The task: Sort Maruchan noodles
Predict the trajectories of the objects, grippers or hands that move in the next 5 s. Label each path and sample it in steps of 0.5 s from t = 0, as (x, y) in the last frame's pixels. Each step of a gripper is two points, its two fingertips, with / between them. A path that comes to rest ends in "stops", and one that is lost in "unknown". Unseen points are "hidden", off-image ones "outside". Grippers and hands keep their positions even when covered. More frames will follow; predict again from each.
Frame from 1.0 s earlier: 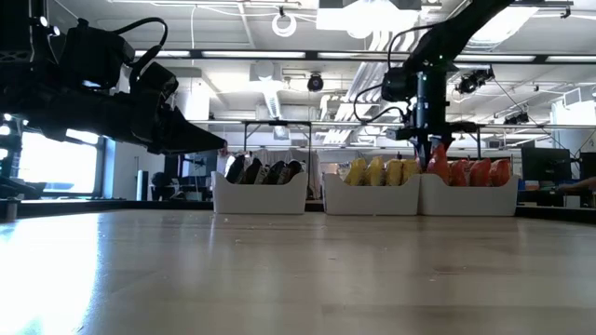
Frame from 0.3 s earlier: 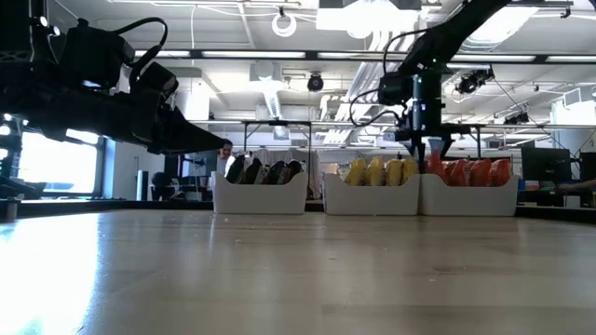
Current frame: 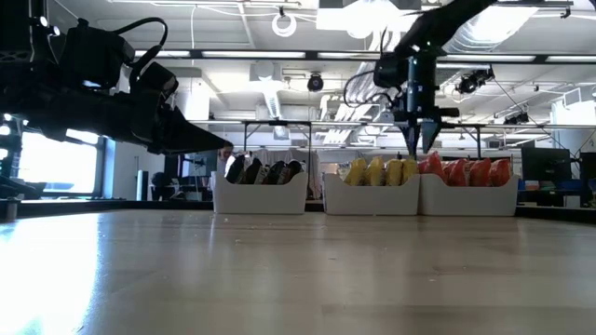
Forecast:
robot's left gripper: (225, 145)/(225, 144) (225, 145)/(225, 144) (233, 134)/(233, 133) (224, 104)/(223, 102) (212, 89)/(211, 87) (200, 80)/(199, 78) (190, 91)/(190, 90) (181, 92)/(181, 91) (164, 100)/(164, 98) (165, 112)/(165, 111) (166, 125)/(166, 124)
robot's right gripper: (413, 156)/(424, 154) (392, 138)/(399, 140) (396, 139)/(398, 142) (399, 120)/(400, 123) (403, 136)/(403, 139) (401, 128)/(401, 128) (421, 114)/(421, 114) (443, 109)/(443, 109) (455, 90)/(455, 90) (451, 103)/(451, 103) (451, 103)/(451, 103)

